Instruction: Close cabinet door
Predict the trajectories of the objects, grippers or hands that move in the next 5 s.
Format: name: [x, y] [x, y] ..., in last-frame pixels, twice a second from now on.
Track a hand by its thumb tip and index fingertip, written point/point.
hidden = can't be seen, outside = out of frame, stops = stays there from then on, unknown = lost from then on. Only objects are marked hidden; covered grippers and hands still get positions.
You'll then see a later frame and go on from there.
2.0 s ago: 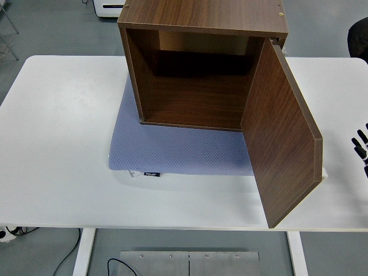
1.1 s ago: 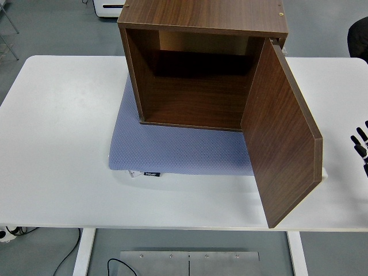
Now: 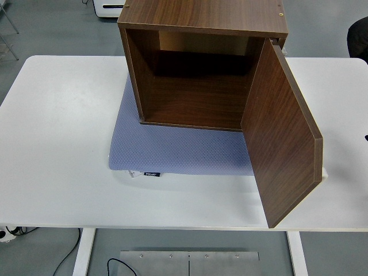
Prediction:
black and white robot hand: outside outside outside outside [367, 177]/[361, 130] [367, 170]/[360, 121] [365, 171]/[353, 120] [359, 172]/[344, 117] [348, 174]/[331, 116] [334, 180]/[319, 119] [319, 181]/[305, 118]

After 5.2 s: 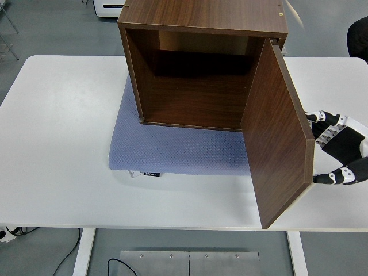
wooden cabinet door with white handle: [276, 132] [265, 132] [246, 129] [232, 125] [224, 120] [216, 115] [209, 109] [206, 104] [203, 99] stops
black and white robot hand: [313, 179]/[300, 116] [303, 181]/[286, 117] [287, 184]/[265, 122] [271, 190]/[247, 127] [256, 192]/[231, 130] [239, 182]/[218, 122] [227, 172]/[209, 111] [214, 166]/[199, 106] [202, 159]/[188, 101] [191, 158]/[177, 100] [184, 158]/[167, 97]

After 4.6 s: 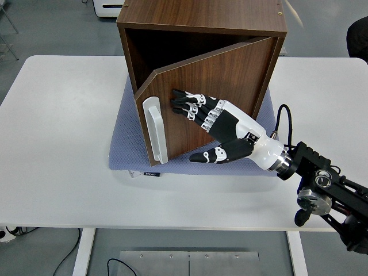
wooden cabinet door with white handle: [201, 97] [201, 97] [200, 93] [199, 90] [199, 86] [199, 83] [200, 80] stops
black and white robot hand: [190, 158]/[175, 101] [183, 158]/[165, 97] [174, 149]/[157, 89] [170, 135]/[157, 77] [168, 124]/[160, 68] [167, 111]/[161, 58] [163, 99]/[160, 48] [160, 89]/[159, 41] [167, 95]/[163, 41] [201, 105]/[193, 47] [248, 113]/[241, 56]

